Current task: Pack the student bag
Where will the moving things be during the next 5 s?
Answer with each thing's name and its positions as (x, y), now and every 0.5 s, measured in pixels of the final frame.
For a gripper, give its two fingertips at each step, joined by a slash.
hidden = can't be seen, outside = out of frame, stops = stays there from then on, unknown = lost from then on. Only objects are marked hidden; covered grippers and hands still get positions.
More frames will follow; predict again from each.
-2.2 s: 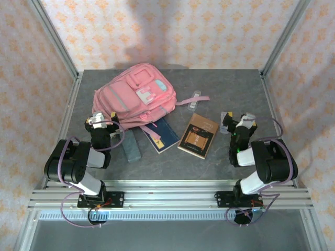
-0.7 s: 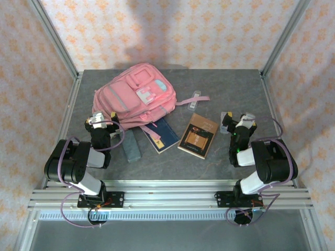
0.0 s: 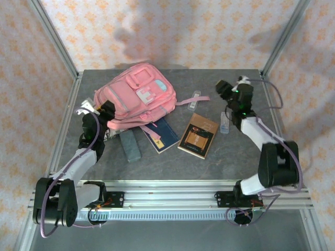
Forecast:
pink backpack: (135, 97) (135, 97) (133, 96) (164, 88) (165, 88) (166, 88) (167, 88) (166, 88) (165, 90) (169, 91) (170, 91)
robot's left gripper: (102, 105)/(108, 101) (118, 124)/(124, 119) (122, 126)/(126, 122) (135, 108)/(138, 106) (142, 105)/(148, 102) (160, 115)/(167, 116) (164, 110)/(169, 110) (158, 110)/(158, 110) (153, 115)/(153, 115) (171, 116)/(171, 116) (175, 118)/(175, 118)
robot's right gripper: (220, 82)/(226, 87) (172, 101)/(178, 105) (171, 104)/(171, 104) (191, 98)/(191, 98) (195, 98)/(195, 98) (195, 98)/(195, 98) (195, 98)/(195, 98) (194, 99)/(194, 99) (197, 97)/(197, 97) (204, 96)/(210, 106) (181, 109)/(186, 118)

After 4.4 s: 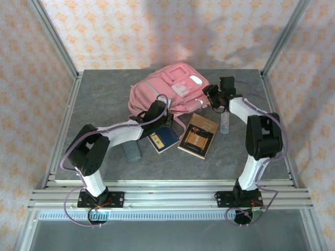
pink backpack: (169, 91) (170, 91) (171, 92) (169, 92) (167, 92) (167, 93) (169, 94) (169, 95) (168, 94) (162, 94) (155, 94)
robot's left gripper: (170, 115)/(170, 115) (174, 117)/(174, 117) (171, 123)/(171, 123) (145, 118)/(145, 118) (140, 118)/(140, 118) (164, 124)/(164, 124) (167, 125)/(167, 125) (169, 126)/(169, 126) (147, 121)/(147, 121) (136, 119)/(136, 119) (151, 125)/(151, 125)
robot's right gripper: (204, 92)/(208, 99) (188, 107)/(193, 116) (177, 113)/(178, 113) (187, 111)/(187, 112) (172, 98)/(173, 98) (190, 99)/(194, 105) (186, 110)/(191, 117) (177, 118)/(177, 118) (180, 116)/(180, 116) (167, 105)/(168, 105) (180, 103)/(180, 104)

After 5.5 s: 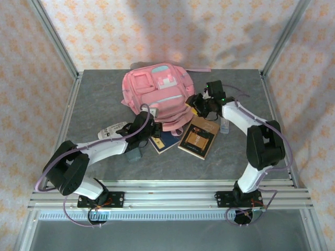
pink backpack: (158, 96) (158, 96) (159, 95) (160, 95) (160, 95) (161, 95) (161, 95) (160, 95) (158, 95) (145, 94) (139, 93)
robot's left gripper: (161, 125)/(161, 125) (164, 127)/(164, 127) (159, 125)/(159, 125) (138, 121)/(138, 121) (127, 112)/(127, 112) (132, 109)/(144, 109) (154, 108)/(167, 113) (155, 109)/(155, 109) (144, 106)/(144, 106) (143, 112)/(143, 112) (155, 100)/(155, 100)
robot's right gripper: (186, 104)/(191, 110) (171, 115)/(175, 119) (174, 117)/(174, 117) (180, 112)/(180, 112) (179, 104)/(179, 104) (179, 99)/(179, 99) (177, 97)/(177, 97) (179, 97)/(182, 101) (181, 119)/(184, 123) (177, 110)/(178, 111) (180, 98)/(182, 102)

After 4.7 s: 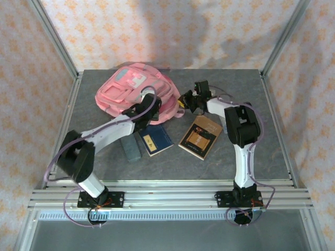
brown and black book: (200, 138) (200, 138) (200, 137) (200, 137) (200, 136) (198, 125) (195, 113) (182, 106) (171, 110) (163, 107) (158, 101)
robot's left gripper: (149, 108)/(149, 108) (153, 101)/(161, 102) (173, 117)/(184, 119) (182, 131)/(189, 133) (187, 133)/(187, 133) (185, 134)/(187, 134) (163, 116)/(174, 116) (156, 110)/(164, 109) (158, 110)/(159, 110) (150, 108)/(150, 108) (146, 104)/(146, 104)
robot's right gripper: (179, 101)/(179, 102) (185, 101)/(189, 106) (206, 123)/(213, 129) (210, 138)/(216, 144) (208, 138)/(212, 143) (202, 131)/(203, 133) (199, 113)/(200, 114) (185, 110)/(186, 111) (180, 115)/(180, 115) (179, 110)/(180, 111) (169, 114)/(170, 115)

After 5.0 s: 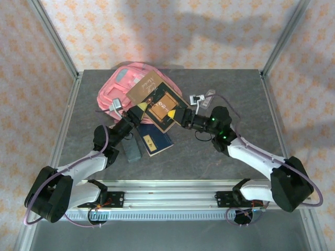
pink backpack: (140, 93) (140, 93) (140, 93) (140, 93) (142, 93) (144, 93) (144, 94) (147, 96) (142, 97) (144, 98) (145, 98)
brown and black book: (158, 101) (174, 99) (190, 100) (205, 100) (197, 103) (189, 107) (173, 102) (152, 93) hidden hidden hidden
robot's left gripper: (146, 104)/(146, 104) (144, 106)/(149, 102) (143, 102)/(156, 101) (150, 101)/(162, 104) (156, 105)/(156, 105) (151, 86)/(151, 86) (145, 82)/(145, 82) (142, 80)/(142, 80) (143, 84)/(143, 84) (147, 85)/(147, 85) (146, 85)/(146, 86)
robot's right gripper: (169, 114)/(170, 115) (182, 109)/(182, 110) (208, 106)/(209, 107) (209, 109)/(210, 110) (208, 112)/(209, 113) (202, 113)/(203, 114) (180, 108)/(181, 109) (157, 97)/(158, 98) (142, 93)/(144, 96) (159, 99)/(160, 100) (148, 101)/(151, 104)

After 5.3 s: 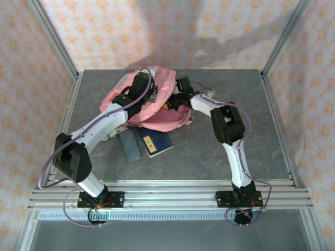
pink backpack: (146, 99) (140, 98) stops
blue book with yellow label: (154, 138) (154, 138) (154, 138) (154, 138) (159, 141) (169, 148) (174, 149) (178, 150) (174, 148) (174, 145) (176, 142)
robot's left gripper: (148, 86)/(148, 86) (148, 87)/(148, 87) (150, 82)/(150, 82) (140, 92)/(152, 92) (137, 122)/(149, 120) (153, 141)/(164, 140) (157, 147)/(164, 146) (164, 145)/(165, 145) (161, 144)/(162, 144) (163, 143)/(165, 143) (152, 123)/(164, 119)
robot's right gripper: (158, 102)/(160, 104) (152, 100)/(153, 102) (173, 103)/(176, 105) (159, 134)/(163, 134) (159, 143)/(163, 144) (172, 150)/(178, 151) (185, 134)/(193, 136) (180, 137)/(186, 139) (179, 134)/(183, 137) (174, 141)/(175, 141) (182, 119)/(183, 120)

